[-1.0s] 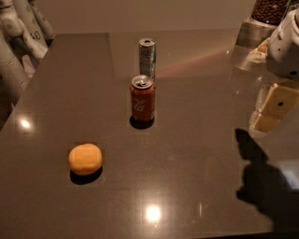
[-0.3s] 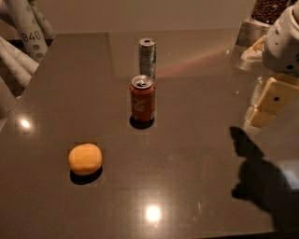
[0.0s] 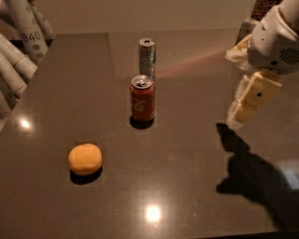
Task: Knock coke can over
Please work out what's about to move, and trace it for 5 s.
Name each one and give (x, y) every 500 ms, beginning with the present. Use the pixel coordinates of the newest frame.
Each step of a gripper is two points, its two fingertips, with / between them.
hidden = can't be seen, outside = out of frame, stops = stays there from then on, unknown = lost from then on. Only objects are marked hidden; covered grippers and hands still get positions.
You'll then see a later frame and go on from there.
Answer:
red coke can: (143, 99) (143, 99) (143, 99) (143, 99) (143, 99) (141, 99) (140, 96) (147, 87) (150, 89) (145, 96) (131, 101)
robot gripper: (233, 126)/(228, 56) (195, 121)/(201, 58) (160, 119)/(180, 63) (134, 116)/(162, 68) (120, 116)/(151, 71) (117, 110)/(145, 76) (123, 98)/(138, 81) (131, 90)/(143, 74) (135, 95)/(144, 77) (135, 105)/(140, 85) (130, 115)/(136, 91)

